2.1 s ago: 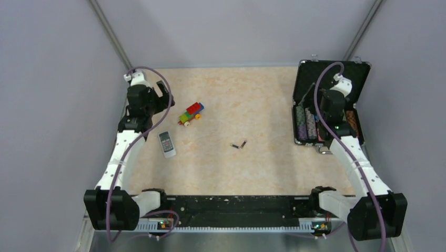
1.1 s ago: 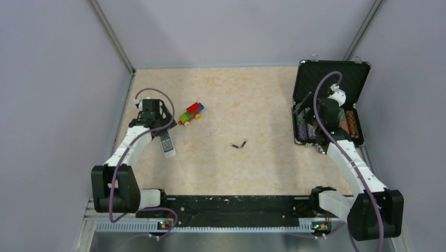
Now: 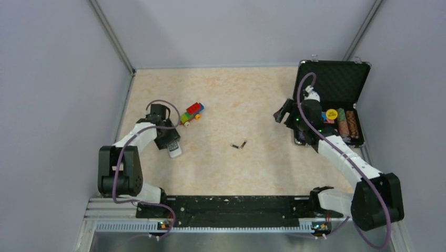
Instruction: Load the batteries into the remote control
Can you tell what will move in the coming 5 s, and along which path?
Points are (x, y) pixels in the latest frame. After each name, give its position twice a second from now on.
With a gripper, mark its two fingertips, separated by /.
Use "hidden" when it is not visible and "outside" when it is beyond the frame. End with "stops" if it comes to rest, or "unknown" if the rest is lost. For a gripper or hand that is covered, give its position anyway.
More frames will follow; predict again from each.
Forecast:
white remote control: (172, 145) (180, 127) (189, 109) (197, 92) (197, 94) (200, 108) (198, 113) (198, 112) (198, 109) (201, 94) (201, 90)
white battery cover: hidden hidden hidden (200, 104) (200, 106) (206, 117) hidden hidden (209, 116) (213, 101) (214, 98)
robot's left gripper: (168, 146)/(178, 140) (185, 113)/(193, 110) (196, 94)/(199, 93) (199, 94)/(201, 94) (198, 96)/(202, 95) (191, 103)/(200, 100) (196, 113)/(202, 109) (201, 114)/(203, 113) (200, 109)/(202, 108) (197, 89)/(198, 87) (197, 87)/(197, 85)
robot's right gripper: (275, 114)/(289, 119) (222, 110)/(233, 108) (199, 114)/(204, 108) (195, 111)/(197, 108) (195, 112)/(198, 109) (204, 127)/(212, 120) (207, 128)/(214, 120) (207, 129)/(214, 120) (203, 126)/(218, 113) (211, 99)/(221, 103) (210, 94)/(214, 100)

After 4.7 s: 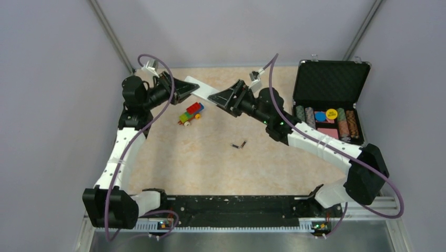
white remote control: (201, 89) (201, 90) (200, 91) (199, 93) (198, 96) (197, 97) (195, 103) (194, 110) stops
white battery cover: (214, 97) (214, 98) (212, 99) (211, 101) (210, 103) (209, 105) (212, 104) (218, 101) (242, 109) hidden hidden
robot's left gripper: (197, 87)/(198, 85) (197, 88)/(197, 86) (195, 88)/(195, 86) (194, 90)/(195, 88) (193, 92)/(193, 89) (193, 94)/(194, 93) (192, 98)/(193, 97) (190, 106)/(192, 105) stops
robot's right gripper: (209, 97)/(216, 103) (210, 93)/(213, 99) (210, 95)/(211, 97) (209, 99)/(210, 100) (208, 101)/(211, 106) (209, 106)/(211, 108) (210, 107)/(211, 108) (214, 99)/(214, 99) (253, 117)/(254, 117) (259, 128)/(267, 130) (250, 132)/(258, 133)

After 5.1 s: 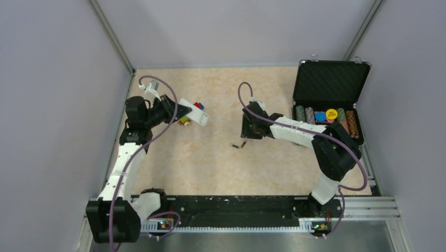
white remote control: (193, 112) (189, 112) (187, 112) (185, 113) (184, 114) (190, 108) (202, 97) (206, 92) (207, 90) stops
small black battery: (235, 146) (235, 146) hidden hidden hidden hidden (225, 92) (222, 87) stops
robot's left gripper: (189, 109)/(191, 108) (184, 108)/(186, 108) (181, 110)/(183, 109) (178, 111)/(181, 109) (179, 112)/(181, 110) (183, 107)/(185, 105) (198, 95)/(198, 93) (204, 91)/(203, 90) stops
robot's right gripper: (242, 135)/(250, 136) (228, 140)/(235, 136) (228, 146)/(234, 141) (230, 146)/(234, 143) (233, 145)/(233, 144) (227, 129)/(228, 129) (226, 82)/(227, 82) (222, 82)/(222, 82) stops

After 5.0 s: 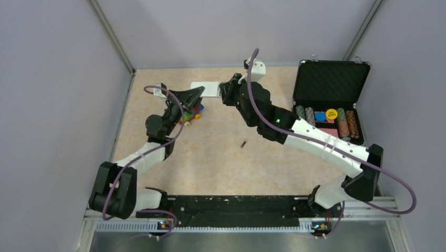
white remote control: (208, 89) (210, 90) (210, 90) (210, 95) (208, 110) (215, 127) hidden hidden (178, 113) (176, 113) (175, 114)
small black battery: (220, 90) hidden hidden hidden (218, 119) (222, 135) (222, 139) stops
robot's left gripper: (205, 88)/(203, 86) (205, 89)/(204, 87) (205, 89)/(204, 87) (207, 91)/(206, 89) (204, 103)/(206, 101) (215, 126)/(218, 126) (213, 125)/(217, 126) (197, 116)/(201, 116) (176, 110)/(180, 109) stops
robot's right gripper: (221, 85)/(222, 85) (218, 85)/(222, 85) (221, 85)/(224, 85) (222, 84)/(227, 84) (233, 108)/(241, 109) (235, 129)/(242, 129) (235, 133)/(243, 134) (228, 137)/(235, 139) (220, 139)/(225, 145) (221, 138)/(224, 144) (224, 139)/(226, 143)

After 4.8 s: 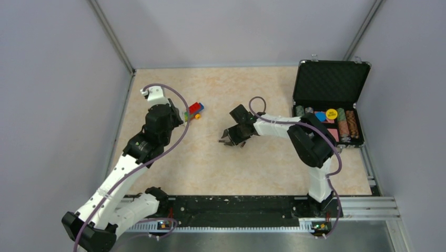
white remote control: (176, 113) (173, 114) (170, 115) (173, 115) (176, 116) (178, 117) (182, 117) (188, 113) (211, 99) (223, 94) (223, 94)
small black battery: (222, 141) (221, 141) (221, 141) (225, 139) (230, 139) (234, 142) (237, 142) (238, 132) (238, 91) (240, 88) (238, 91)
robot's left gripper: (173, 111)/(177, 109) (171, 110)/(175, 109) (167, 110)/(171, 108) (167, 110)/(171, 109) (176, 113)/(180, 112) (179, 116)/(183, 115) (179, 116)/(183, 115) (186, 112)/(189, 111) (206, 97)/(208, 95) (219, 92)/(218, 90) (220, 91)/(219, 90)
robot's right gripper: (224, 139)/(226, 143) (224, 139)/(225, 142) (223, 139)/(225, 141) (225, 137)/(225, 137) (233, 136)/(233, 136) (239, 142)/(241, 143) (239, 142)/(240, 143) (240, 131)/(240, 131) (241, 83)/(242, 84) (242, 82)/(243, 83) (235, 89)/(236, 89)

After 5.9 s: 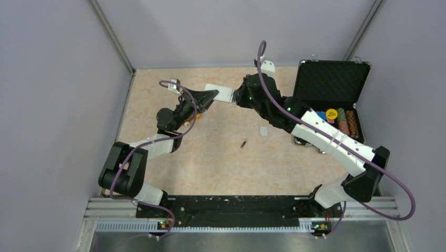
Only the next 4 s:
robot's right gripper: (235, 93)/(236, 93) (235, 94)/(236, 94) (234, 94)/(236, 94) (231, 94)/(237, 96) (230, 94)/(242, 95) (238, 107)/(253, 90) (233, 118)/(240, 98) (229, 114)/(236, 94) (228, 113)/(233, 94)

